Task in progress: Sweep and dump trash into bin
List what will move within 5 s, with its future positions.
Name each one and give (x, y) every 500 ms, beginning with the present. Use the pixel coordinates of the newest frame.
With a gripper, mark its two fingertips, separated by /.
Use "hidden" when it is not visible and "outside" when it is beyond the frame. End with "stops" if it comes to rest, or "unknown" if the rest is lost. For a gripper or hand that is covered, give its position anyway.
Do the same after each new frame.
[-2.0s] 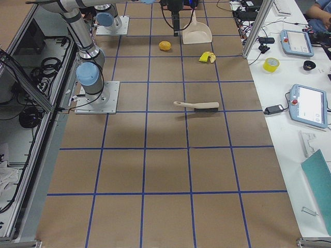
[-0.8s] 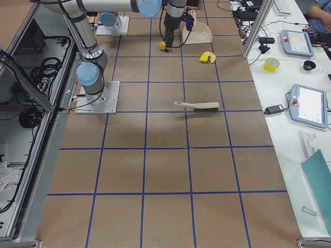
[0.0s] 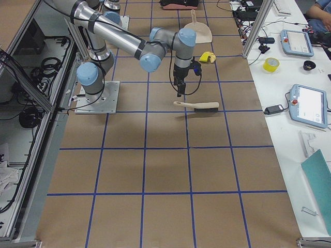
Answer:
beige hand brush with black bristles: (200, 106) (200, 106) (200, 106) (200, 106) (199, 100) (198, 93) (194, 82) (190, 69) (196, 65) (202, 61) (197, 50)
yellow sponge piece: (204, 57) (204, 57) (204, 57) (204, 57) (204, 57) (204, 57) (204, 57) (204, 57) (205, 56) (205, 55) (200, 45)
curved bread piece: (212, 57) (212, 57) (212, 57) (212, 57) (212, 57) (212, 57) (212, 57) (211, 57) (211, 56) (211, 55) (207, 46)
robot's left gripper: (195, 6)/(186, 8) (199, 10)/(189, 12) (198, 14)/(188, 15) (196, 17)/(189, 17) (195, 18)/(190, 18) stops
robot's right gripper: (175, 85)/(178, 96) (178, 96)/(181, 107) (179, 100)/(181, 110) (179, 103)/(181, 110) (180, 105)/(180, 108) (181, 99)/(181, 102) (175, 79)/(176, 81) (170, 65)/(171, 66) (183, 62)/(183, 64) (186, 59)/(187, 61) (179, 49)/(180, 52)

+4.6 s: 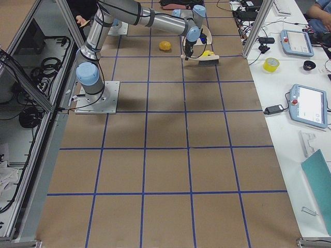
beige hand brush with black bristles: (203, 60) (195, 48) (188, 37) (192, 37) (187, 39) (171, 45) (155, 50) (159, 45) (166, 37) (170, 37) (174, 40)
beige dustpan: (197, 33) (197, 33) (196, 33) (191, 32) (185, 31) (178, 31) (171, 31) stops
yellow sponge piece: (205, 54) (199, 43) (193, 32) (188, 31) (182, 30) (175, 30) (168, 29) stops
curved bread piece: (211, 55) (206, 44) (202, 35) (197, 33) (191, 32) (183, 32) (176, 33) stops
orange-yellow potato-like lump: (165, 46) (165, 46) (165, 46) (165, 46) (165, 46) (165, 46) (165, 46) (167, 41) (169, 34) stops
robot's left gripper: (194, 19)/(191, 19) (194, 19)/(191, 19) (194, 19)/(191, 19) (192, 18)/(188, 18) (184, 14)/(180, 14) (174, 15)/(170, 15) stops
robot's right gripper: (185, 58)/(186, 60) (178, 47)/(179, 49) (172, 36)/(172, 38) (174, 34)/(175, 36) (171, 38)/(171, 40) (148, 45)/(147, 46) (136, 41)/(135, 43) (143, 38)/(142, 40) (150, 31)/(150, 33) (151, 31)/(151, 33) (151, 34)/(150, 36)

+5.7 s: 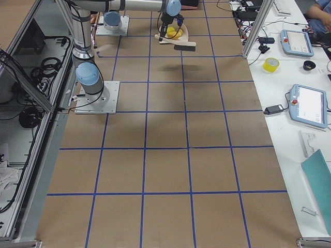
beige hand brush with black bristles: (179, 44) (187, 63) (195, 81) (199, 94) (200, 102) (200, 105) stops
beige dustpan: (173, 31) (179, 20) (185, 10) (188, 5) hidden hidden hidden hidden hidden hidden hidden
yellow sponge piece: (170, 30) (176, 20) (183, 9) (186, 4) hidden hidden hidden hidden hidden hidden hidden
curved bread piece: (179, 33) (184, 22) (189, 11) (191, 5) hidden hidden hidden hidden hidden hidden hidden
orange-yellow potato-like lump: (172, 34) (178, 23) (184, 12) (187, 7) hidden hidden hidden hidden hidden hidden hidden
robot's left gripper: (173, 16)/(169, 16) (175, 14)/(171, 15) (178, 5)/(175, 5) outside outside outside outside outside outside outside outside
robot's right gripper: (160, 39)/(160, 41) (170, 54)/(170, 57) (176, 78)/(176, 80) (180, 94)/(181, 97) (179, 101)/(179, 104) (179, 103)/(180, 106) (181, 102)/(182, 108) (182, 100)/(185, 108) (185, 85)/(188, 96) (179, 53)/(181, 65) (171, 25)/(170, 36)

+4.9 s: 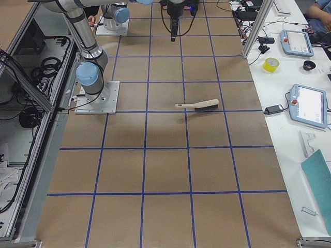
beige dustpan: hidden hidden hidden hidden hidden hidden (197, 12) (197, 24) (197, 26) (197, 29) (197, 30)
robot's left gripper: outside outside outside outside outside outside outside (198, 10)/(194, 10) (198, 14)/(194, 14) stops
robot's right gripper: (173, 30)/(173, 41) (173, 22)/(172, 33) (181, 23)/(181, 34) (181, 25)/(181, 35) stops

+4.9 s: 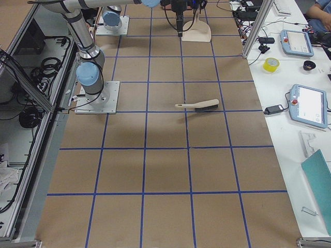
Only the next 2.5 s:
robot's left gripper: (199, 15)/(193, 15) (202, 10)/(193, 10) (202, 3)/(193, 5) outside outside outside

